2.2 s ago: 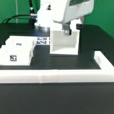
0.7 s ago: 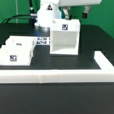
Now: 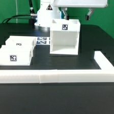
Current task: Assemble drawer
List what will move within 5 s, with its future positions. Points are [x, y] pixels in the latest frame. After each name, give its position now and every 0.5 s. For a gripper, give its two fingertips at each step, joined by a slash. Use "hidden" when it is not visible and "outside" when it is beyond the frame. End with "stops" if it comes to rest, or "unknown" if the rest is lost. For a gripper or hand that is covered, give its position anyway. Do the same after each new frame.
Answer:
white drawer housing: [65, 37] [65, 37] [65, 37] [65, 37] [66, 39] [67, 41] [69, 46] [72, 51] [72, 51] [76, 49] [78, 48]
gripper: [69, 20]/[86, 20] [69, 21]/[86, 21] [71, 26]/[88, 26] [77, 26]/[82, 26] [79, 26]/[80, 26] [79, 28]/[80, 28] [85, 34]/[86, 34] [88, 38]/[89, 38] [88, 37]/[90, 37] [93, 37]/[95, 37] [95, 37]/[97, 37]

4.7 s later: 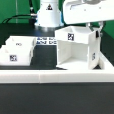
white drawer housing: [78, 49] [79, 48] [83, 45] [86, 46] [90, 50] [91, 52] [91, 52] stops
gripper: [96, 37]/[97, 37] [95, 37]/[96, 37] [92, 36]/[93, 36] [93, 37]/[94, 37] [98, 42]/[99, 43] [101, 44]/[102, 45] [100, 43]/[104, 45] [98, 42]/[106, 46] [92, 28]/[104, 28] [80, 28]/[100, 27] [75, 29]/[97, 26]

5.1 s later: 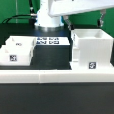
white drawer tray with knob: [15, 55] [15, 55] [15, 55] [15, 55] [15, 55] [15, 55] [15, 55] [14, 54] [13, 54] [23, 46] [28, 47]
gripper: [75, 29]/[97, 26] [50, 28]/[71, 25] [43, 30]/[63, 27] [31, 35]/[50, 34] [22, 48]/[41, 47] [20, 55]/[38, 54] [20, 55]/[36, 54] [27, 55]/[29, 55] [28, 55]/[29, 55] [39, 46]/[40, 45] [41, 44]/[42, 44]

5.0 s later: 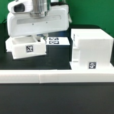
white drawer tray with knob: [28, 47] [36, 51] [41, 54] [48, 57] [50, 58] [52, 60] [59, 61] [59, 62] [60, 63] [61, 63] [64, 63]
gripper: [41, 44]/[42, 44] [46, 49]/[47, 49] [44, 50]/[44, 50] [45, 53]/[46, 52] [44, 53]/[44, 53] [46, 55]/[46, 55] [51, 57]/[51, 56] [51, 58]/[51, 57] [52, 58]/[52, 58] [53, 58]/[53, 58] [56, 59]/[56, 59]

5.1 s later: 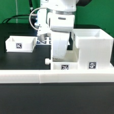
white drawer tray with knob: [64, 64] [64, 64] [67, 64] [68, 63] [67, 64] [66, 64] [66, 64] [66, 64] [66, 64] [66, 64] [68, 64]
gripper: [56, 59]/[56, 59] [56, 59]/[56, 59] [58, 59]/[58, 59] [60, 59]/[60, 59] [58, 59]/[58, 59] [58, 58]/[59, 50] [46, 44]/[47, 36] [39, 45]/[40, 36] [30, 51]/[30, 42] [39, 58]/[39, 47] [47, 61]/[47, 50]

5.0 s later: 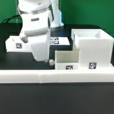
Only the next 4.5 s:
white drawer tray with knob: [68, 64] [69, 64] [70, 64] [70, 64] [73, 64] [76, 64] [77, 64] [77, 64] [82, 64] [85, 64]
gripper: [47, 61]/[47, 50] [47, 61]/[48, 50] [48, 64]/[48, 53] [47, 64]/[47, 53] [49, 65]/[48, 54] [57, 68]/[57, 57] [54, 68]/[54, 57] [49, 65]/[51, 55] [57, 65]/[58, 54] [64, 65]/[66, 54]

